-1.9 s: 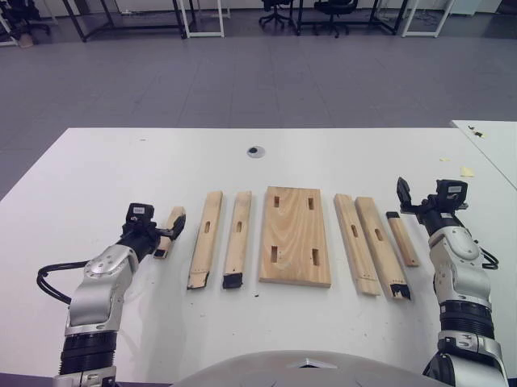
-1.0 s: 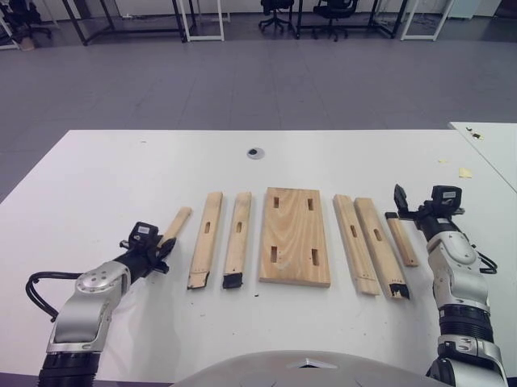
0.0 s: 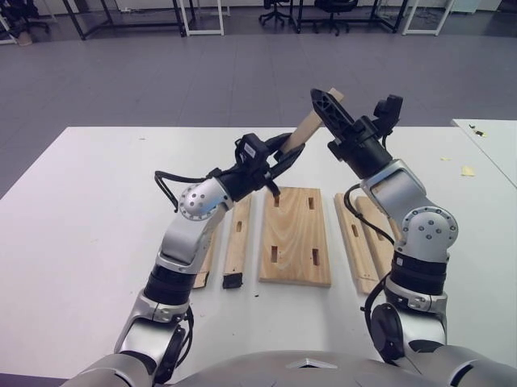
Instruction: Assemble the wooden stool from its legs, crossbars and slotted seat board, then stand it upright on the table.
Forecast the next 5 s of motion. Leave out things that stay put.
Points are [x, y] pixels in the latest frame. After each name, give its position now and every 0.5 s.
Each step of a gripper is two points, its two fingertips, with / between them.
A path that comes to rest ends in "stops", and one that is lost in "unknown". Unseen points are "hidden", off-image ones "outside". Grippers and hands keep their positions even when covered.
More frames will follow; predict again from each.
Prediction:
short wooden crossbar: [310, 124] [309, 127] [390, 208] [376, 214] [367, 215] [368, 215] [370, 214] [367, 214] [371, 178] [359, 141] [333, 155]
slotted wooden leg: [356, 244] [356, 244] [356, 244] [358, 244] [360, 244] [360, 244] [360, 244] [359, 244] [358, 204] [331, 157] [302, 166]
slotted wooden leg with black tip: [382, 248] [382, 248] [382, 248] [382, 248] [385, 248] [392, 250] [399, 253] [403, 254] stops
left gripper: [292, 134]/[305, 144] [291, 135]/[304, 147] [228, 139]/[251, 151] [223, 139]/[246, 149] [229, 143]/[251, 156] [233, 144]/[254, 157] [236, 145]/[257, 159] [238, 145]/[259, 160] [260, 134]/[279, 139] [300, 118]/[310, 116] [279, 124]/[289, 122]
right gripper: [312, 90]/[323, 94] [314, 98]/[325, 101] [397, 185]/[406, 189] [380, 192]/[389, 194] [363, 196]/[373, 200] [355, 216]/[373, 215] [347, 237]/[373, 230] [344, 248]/[372, 240] [349, 209]/[372, 202] [326, 171]/[349, 159] [319, 187]/[341, 174]

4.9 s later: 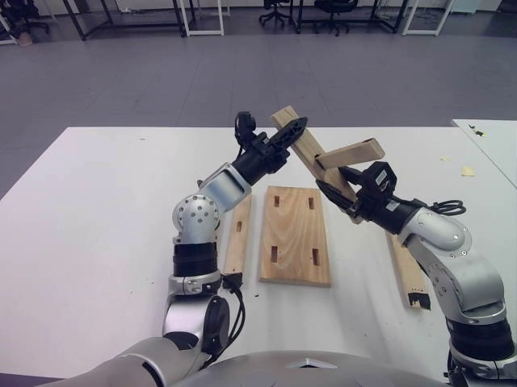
wooden seat board: [294, 235] [294, 235] [294, 235] [292, 237] [294, 239] [297, 239] [297, 239] [305, 237] [314, 230] [318, 225] [318, 224]
short wooden crossbar: [350, 155] [266, 155] [268, 190] [269, 209] [293, 222] [304, 230] [303, 231] [316, 230] [333, 222] [340, 217] [341, 217]
slotted wooden leg with black tip: [238, 239] [238, 239] [238, 239] [238, 239] hidden hidden [238, 239] [238, 239] [237, 239] [254, 122] [295, 46]
slotted wooden leg: [318, 164] [238, 170] [235, 203] [230, 218] [248, 217] [259, 218] [256, 217] [268, 219] [287, 215] [294, 212] [294, 212]
left gripper: [297, 120]/[307, 119] [207, 137]/[217, 135] [204, 170]/[216, 167] [203, 186]/[215, 182] [233, 186]/[246, 183] [250, 189]/[263, 187] [204, 95]/[240, 91] [208, 182]/[243, 185] [219, 246]/[242, 250] [232, 146]/[253, 155] [261, 75]/[287, 92]
right gripper: [316, 181]/[338, 167] [331, 214]/[351, 200] [345, 214]/[367, 203] [347, 217]/[370, 208] [339, 216]/[361, 205] [341, 214]/[362, 203] [322, 243]/[342, 229] [319, 273]/[329, 250] [338, 268]/[346, 243] [369, 127]/[384, 119] [384, 23]/[400, 24]

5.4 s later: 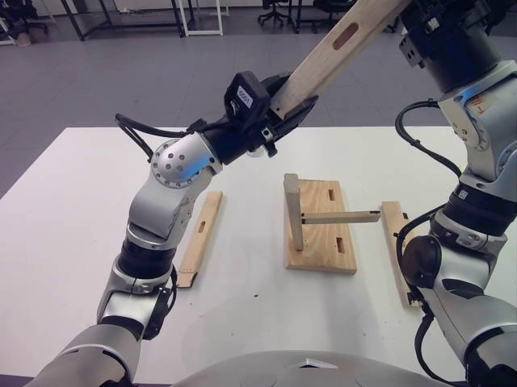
wooden seat board: [318, 225] [318, 225] [318, 226] [319, 227] [318, 228] [311, 228] [301, 226] [296, 225] [293, 224] [296, 222] [297, 219]
short wooden crossbar: [341, 217] [341, 217] [339, 217] [341, 218] [342, 221] [332, 222] [318, 222] [309, 218] [305, 217] [309, 216] [309, 214]
slotted wooden leg with black tip: [335, 48] [364, 73] [397, 207] [396, 211] [393, 215] [380, 216] [366, 215] [357, 213] [352, 211] [356, 210] [356, 210]
slotted wooden leg: [294, 212] [294, 212] [294, 212] [295, 214] [297, 218] [287, 218] [272, 216] [264, 211] [261, 209] [266, 208] [266, 206]
left gripper: [292, 73]/[317, 97] [286, 80]/[310, 108] [270, 114]/[300, 145] [274, 130]/[300, 160] [282, 135]/[306, 165] [252, 117]/[281, 144] [203, 106]/[240, 123] [200, 153]/[236, 159] [189, 159]/[224, 164] [186, 145]/[221, 153] [235, 108]/[268, 118]
right gripper: [386, 0]/[402, 0] [410, 33]/[426, 34] [418, 169]/[430, 172] [413, 175]/[426, 179] [403, 181]/[416, 185] [376, 186]/[394, 185] [371, 166]/[394, 158] [408, 127]/[434, 123] [399, 154]/[431, 146] [415, 120]/[448, 116] [356, 119]/[377, 115]

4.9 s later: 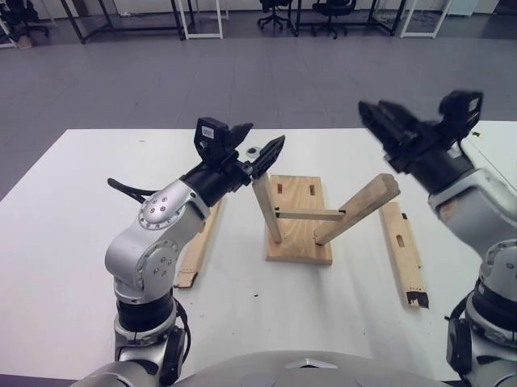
wooden seat board: [297, 219] [295, 235] [287, 254] [279, 253] [280, 253] [282, 254] [285, 255] [290, 257] stops
short wooden crossbar: [309, 214] [284, 226] [249, 219] [253, 192] [281, 185] [296, 182] [292, 183] [279, 184] stops
short wooden crossbar: [410, 242] [410, 242] [406, 239] [404, 237] [408, 240] [410, 242] hidden hidden hidden [409, 231] [407, 237]
slotted wooden leg with black tip: [357, 210] [319, 240] [247, 246] [223, 203] [248, 181] [262, 169] [257, 173] [244, 182] stops
slotted wooden leg: [267, 206] [249, 204] [246, 187] [277, 172] [314, 178] [333, 182] [328, 180] [315, 173] stops
slotted wooden leg with black tip: [404, 254] [404, 254] [400, 251] [398, 250] [402, 252] [404, 254] [404, 254] [400, 254] [393, 254] [385, 255] [385, 256]
left gripper: [252, 124]/[284, 135] [198, 145]/[220, 165] [223, 198]/[232, 228] [236, 157]/[247, 183] [246, 178]/[254, 205] [247, 209]/[251, 238] [247, 248]/[246, 281] [253, 253]/[256, 286] [232, 237]/[243, 265] [211, 221]/[230, 245] [209, 219]/[229, 241]
right gripper: [359, 102]/[381, 101] [344, 181]/[360, 167] [357, 209]/[367, 190] [364, 229]/[371, 206] [339, 231]/[346, 212] [337, 228]/[349, 213] [348, 222]/[363, 210] [332, 223]/[345, 212] [360, 230]/[379, 223] [389, 238]/[412, 233] [397, 238]/[417, 235]

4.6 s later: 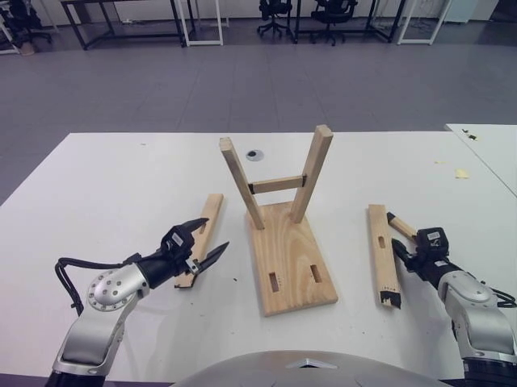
short wooden crossbar: [409, 231] [407, 238] [402, 244] [396, 247] [397, 245] [337, 82] [291, 61] [288, 73] [259, 111] [221, 156] [184, 201]
left gripper: [208, 219]/[229, 242] [209, 219]/[230, 241] [211, 220]/[231, 242] [206, 211]/[228, 230] [185, 177]/[211, 189] [237, 34]/[254, 36] [248, 0]/[261, 0] [254, 3]/[266, 0] [228, 52]/[239, 48] [193, 112]/[202, 107] [158, 172]/[166, 167]
right gripper: [393, 239]/[417, 235] [397, 238]/[417, 235] [395, 239]/[415, 235] [387, 243]/[408, 239] [390, 244]/[407, 241] [325, 85]/[348, 71] [278, 70]/[298, 49] [269, 79]/[289, 55] [300, 96]/[323, 75] [338, 117]/[366, 101] [376, 138]/[409, 127]

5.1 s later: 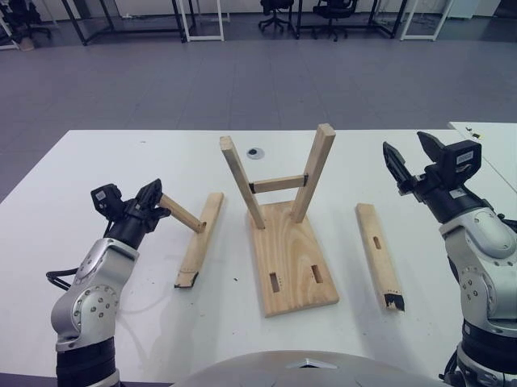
short wooden crossbar: [176, 210] [180, 211] [184, 211] [187, 211] [187, 211] [187, 210] [187, 210] [187, 210] [188, 202] [148, 94] [250, 25]
slotted wooden leg: [200, 239] [198, 239] [197, 239] [195, 239] [195, 239] [195, 239] [195, 239] [195, 239] [195, 231] [171, 138] [258, 76]
left gripper: [151, 184]/[159, 179] [161, 183]/[169, 179] [171, 182]/[179, 180] [179, 181]/[187, 181] [178, 177]/[195, 177] [157, 128]/[189, 131] [148, 146]/[186, 150] [183, 255]/[216, 258] [179, 247]/[200, 249] [148, 162]/[173, 163] [219, 102]/[248, 113]
right gripper: [384, 142]/[418, 132] [379, 144]/[413, 134] [375, 147]/[408, 136] [370, 150]/[402, 138] [371, 153]/[403, 142] [369, 204]/[396, 201] [385, 204]/[407, 204] [420, 149]/[443, 149] [408, 146]/[431, 144] [418, 77]/[440, 77] [380, 20]/[398, 20]

